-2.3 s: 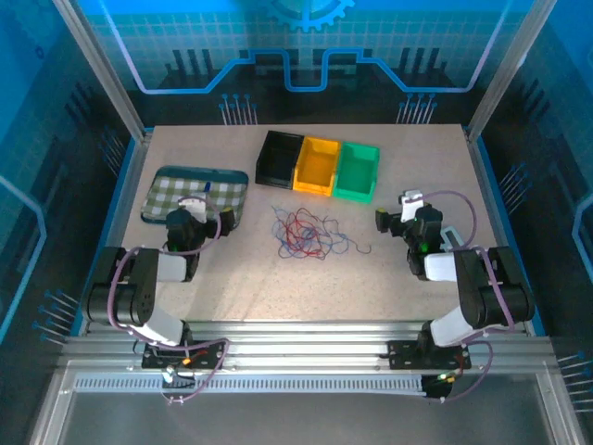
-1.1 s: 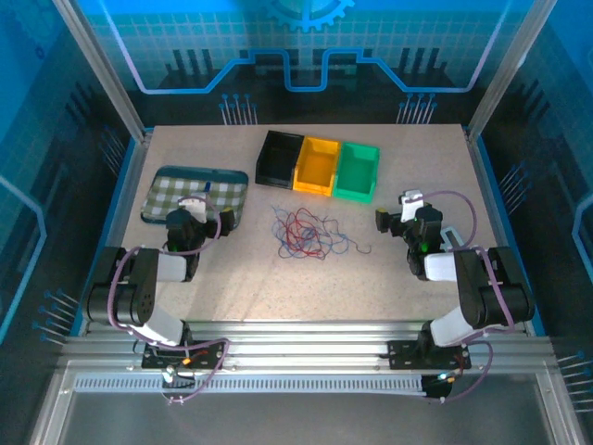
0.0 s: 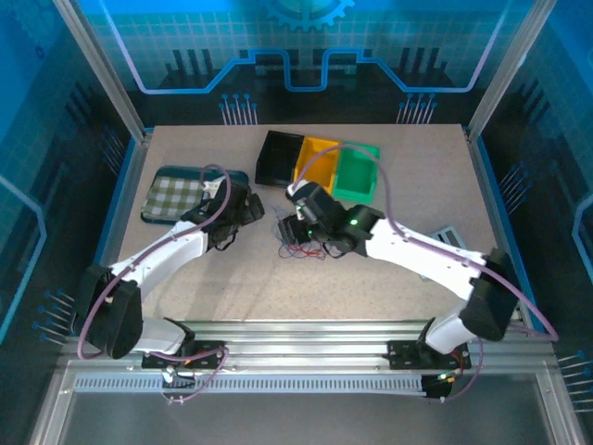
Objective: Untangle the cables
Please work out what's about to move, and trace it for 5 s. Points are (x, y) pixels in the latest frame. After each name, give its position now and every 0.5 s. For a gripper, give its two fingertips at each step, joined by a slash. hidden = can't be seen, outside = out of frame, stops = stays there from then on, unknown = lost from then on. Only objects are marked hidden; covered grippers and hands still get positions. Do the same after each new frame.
red cable: (301, 231) (301, 231) (301, 231) (301, 231) (301, 231) (305, 221) (312, 203) (314, 196) (314, 193) (312, 192) (322, 171)
red cable: (304, 237) (304, 237) (304, 237) (304, 237) (304, 237) (306, 228) (311, 215) (312, 212) (309, 210) (304, 210) (298, 215)
purple cable: (321, 240) (321, 240) (321, 240) (321, 240) (321, 240) (324, 236) (328, 230) (327, 227) (323, 224) (320, 222) (319, 221)
robot's left gripper: (222, 218)/(252, 206) (243, 224)/(271, 211) (241, 234)/(264, 216) (241, 232)/(263, 214) (240, 232)/(263, 214) (249, 236)/(272, 221) (260, 221)/(285, 215) (279, 214)/(298, 212) (292, 226)/(316, 232) (299, 219)/(309, 220) (288, 223)/(288, 223)
robot's right gripper: (286, 227)/(302, 219) (300, 234)/(309, 232) (296, 228)/(306, 228) (289, 225)/(300, 224) (290, 227)/(297, 227) (297, 218)/(297, 218) (315, 188)/(315, 188) (313, 185)/(313, 185) (313, 172)/(313, 172) (312, 175)/(312, 175) (334, 156)/(334, 156)

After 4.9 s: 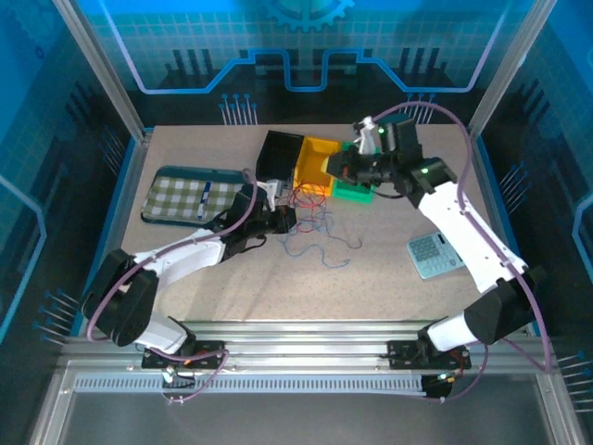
red cable: (310, 191) (360, 110) (375, 125) (371, 136) (367, 146) (362, 158) (357, 170) (354, 174) (354, 174) (353, 177) (350, 188)
red cable: (301, 210) (288, 233) (288, 233) (288, 229) (288, 226) (288, 223) (287, 220) stops
blue cable: (309, 239) (304, 240) (302, 239) stops
robot's left gripper: (295, 215)/(295, 215) (278, 241)/(279, 241) (280, 237)/(280, 237) (281, 231)/(281, 231) (281, 227)/(282, 226) (282, 227)/(282, 226) (278, 220)/(278, 220) stops
robot's right gripper: (323, 169)/(323, 169) (375, 107)/(376, 107) (384, 104)/(384, 104) (375, 120)/(375, 120) (367, 135)/(367, 135) (363, 132)/(363, 132) (353, 152)/(353, 152) (346, 164)/(346, 164) (344, 161)/(361, 168) (352, 158)/(369, 164) (335, 174)/(352, 174)

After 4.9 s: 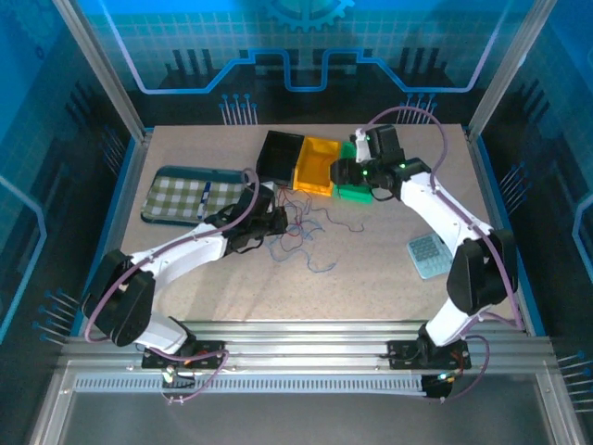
red cable: (350, 185) (351, 201) (351, 216) (352, 225) (352, 222) (349, 187) (348, 167) (351, 169) stops
robot's right gripper: (334, 173)/(352, 173) (339, 164)/(355, 165) (342, 194)/(358, 192) (331, 217)/(343, 216) (333, 215)/(334, 215) (337, 180)/(338, 180) (334, 134)/(335, 134) (347, 154)/(347, 154) (357, 161)/(357, 161) (354, 163)/(355, 163) (360, 156)/(360, 157)

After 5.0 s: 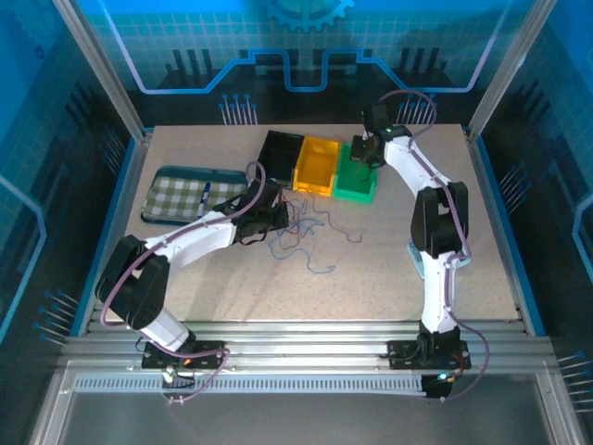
red cable: (290, 214) (290, 214) (291, 214) (291, 214) (292, 213) (293, 212) (294, 212) (296, 212) (299, 212) (302, 212) (305, 214)
robot's left gripper: (282, 218)/(283, 217) (282, 217)/(282, 217) (283, 217)/(284, 217) (284, 216)/(284, 216) (284, 216)/(284, 216) (284, 215)/(284, 215) (284, 214)/(285, 214) (285, 213)/(286, 213) (290, 210)/(290, 210) (295, 213)/(296, 213) (300, 224)/(300, 224)
robot's right gripper: (360, 156)/(360, 156) (355, 176)/(356, 176) (353, 154)/(354, 154) (354, 164)/(355, 164) (346, 168)/(346, 168) (353, 171)/(356, 173) (345, 172)/(359, 176) (345, 168)/(363, 170) (340, 171)/(359, 174) (332, 177)/(348, 176) (316, 189)/(321, 189)

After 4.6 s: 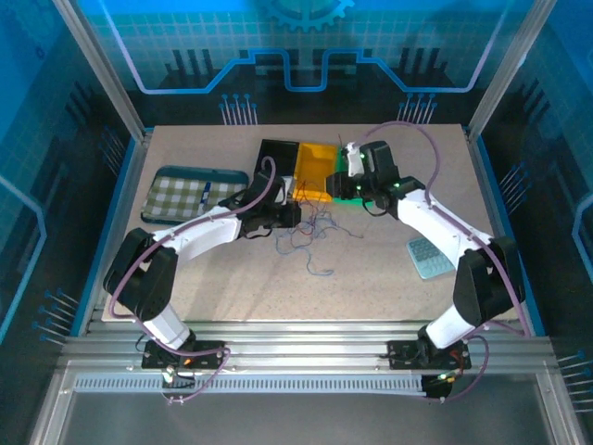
red cable: (303, 212) (305, 215) (306, 216) (305, 217) (305, 215) (308, 203) (312, 193) (313, 192) (312, 195) (311, 198) (312, 200)
robot's left gripper: (297, 216)/(298, 216) (300, 222)/(300, 222) (299, 221)/(300, 221) (299, 221)/(299, 221) (299, 220)/(300, 220) (288, 219)/(307, 221) (291, 228)/(303, 229) (288, 222)/(306, 223) (265, 197)/(285, 193) (293, 201)/(307, 190) (304, 204)/(310, 198)
robot's right gripper: (328, 184)/(338, 183) (312, 192)/(317, 192) (303, 196)/(308, 197) (300, 194)/(304, 195) (294, 191)/(298, 192) (297, 190)/(297, 191) (295, 165)/(295, 165) (298, 167)/(298, 167) (297, 176)/(297, 176) stops

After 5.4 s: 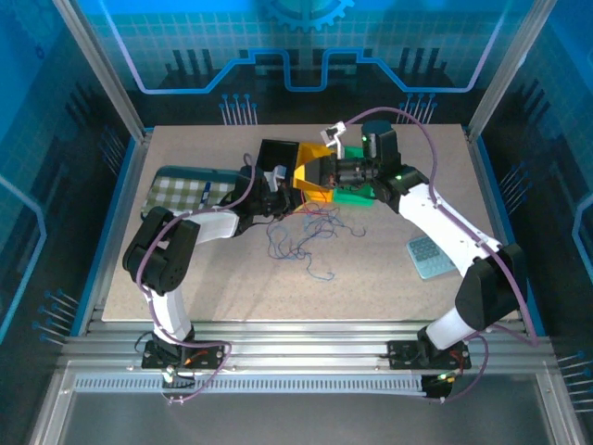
red cable: (312, 201) (315, 197) (314, 197) (314, 199) (316, 201) (324, 199) (343, 188) (357, 179) (356, 175) (355, 177) (356, 180)
robot's left gripper: (309, 200)/(309, 200) (281, 214)/(296, 209) (258, 229)/(281, 234) (282, 233)/(303, 243) (296, 212)/(315, 221) (311, 204)/(312, 204) (288, 226)/(289, 226) stops
robot's right gripper: (296, 175)/(296, 175) (302, 172)/(302, 172) (307, 169)/(308, 169) (307, 168)/(307, 168) (304, 173)/(304, 173) (308, 185)/(308, 185) (335, 171)/(335, 171) (350, 147)/(350, 147) (345, 146)/(345, 146) (341, 156)/(341, 156) (349, 159)/(349, 159)

